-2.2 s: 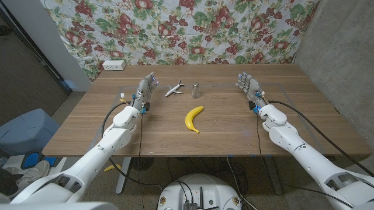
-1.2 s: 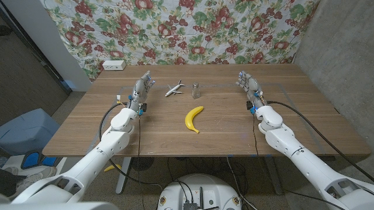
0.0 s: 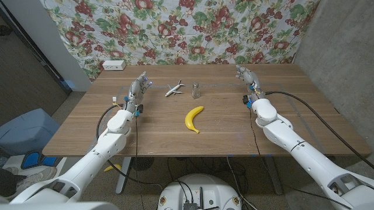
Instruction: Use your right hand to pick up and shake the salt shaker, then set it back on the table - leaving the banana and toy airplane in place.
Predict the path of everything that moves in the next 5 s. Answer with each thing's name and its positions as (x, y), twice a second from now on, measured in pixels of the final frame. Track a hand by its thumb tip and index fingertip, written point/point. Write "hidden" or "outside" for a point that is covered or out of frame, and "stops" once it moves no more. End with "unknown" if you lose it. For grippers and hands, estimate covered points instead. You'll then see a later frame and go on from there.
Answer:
right robot hand: (236, 76)/(237, 66) (234, 76)/(233, 66) (232, 76)/(230, 66) (230, 76)/(226, 67) (228, 76)/(222, 69) (225, 76)/(218, 71) (222, 77)/(215, 73) (218, 78)/(212, 75) (215, 80)/(211, 77) (212, 81)/(208, 79) (208, 83)/(207, 81)

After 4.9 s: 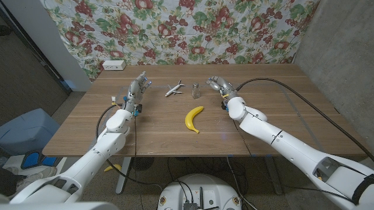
right robot hand: (209, 82)/(207, 80) (205, 84)/(206, 81) (201, 85)/(204, 81) (198, 86)/(201, 82) (196, 88)/(199, 82) (195, 88)/(198, 83) (195, 89)/(197, 83) (195, 90)/(196, 85) (194, 91)/(196, 87) stops

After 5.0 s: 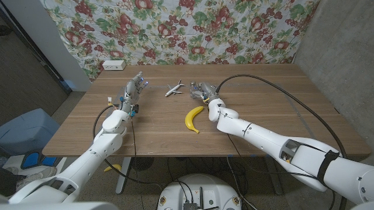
glass salt shaker: (193, 90) (194, 90) (195, 90) (195, 90) (196, 89) (198, 88) (202, 85) (207, 82) (212, 80) (217, 79) (222, 77)
right robot hand: (193, 93)/(195, 88) (193, 93)/(195, 88) (194, 93)/(195, 88) (194, 93)/(195, 88) (194, 92)/(196, 88) (196, 90)/(197, 86) (200, 87)/(200, 83) (204, 85)/(205, 81) (209, 82)/(210, 78) (214, 80)/(215, 76) (219, 78)/(219, 74)

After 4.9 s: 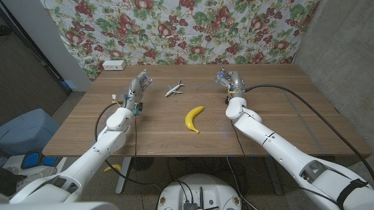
glass salt shaker: (221, 78) (225, 76) (229, 75) (233, 73) (235, 72) (231, 72) (227, 75) (226, 76) (228, 76) (231, 74) (235, 73)
right robot hand: (218, 79)/(219, 75) (223, 77)/(222, 73) (227, 76)/(226, 72) (232, 75)/(231, 70) (234, 75)/(233, 69) (230, 75)/(228, 69) (227, 77)/(224, 72) (226, 78)/(223, 73) (227, 78)/(225, 73) (231, 77)/(229, 71) (234, 76)/(232, 70)

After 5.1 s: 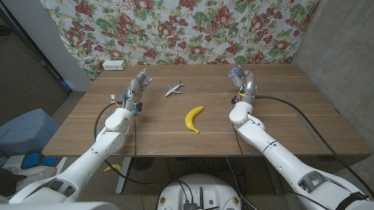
glass salt shaker: (236, 73) (229, 75) (226, 78) (226, 79) (230, 77) (232, 75) (229, 77) (226, 78) (226, 80) (230, 77) (236, 75)
right robot hand: (234, 76)/(233, 70) (228, 78)/(226, 72) (226, 80)/(223, 75) (227, 81)/(223, 76) (230, 79)/(227, 73) (232, 78)/(230, 72) (229, 79)/(227, 74) (227, 81)/(223, 76) (227, 82)/(223, 77) (230, 80)/(228, 74) (235, 78)/(233, 72)

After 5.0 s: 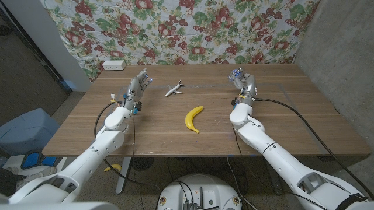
glass salt shaker: (236, 75) (232, 77) (229, 79) (227, 80) (231, 78) (235, 76) (235, 75) (230, 78) (228, 80) (227, 80) (236, 77)
right robot hand: (235, 78)/(233, 72) (232, 80)/(230, 74) (229, 81)/(226, 76) (227, 82)/(224, 77) (231, 81)/(228, 75) (234, 79)/(233, 73) (235, 78)/(233, 72) (230, 81)/(227, 75) (228, 82)/(224, 77) (228, 83)/(224, 78) (235, 80)/(233, 74)

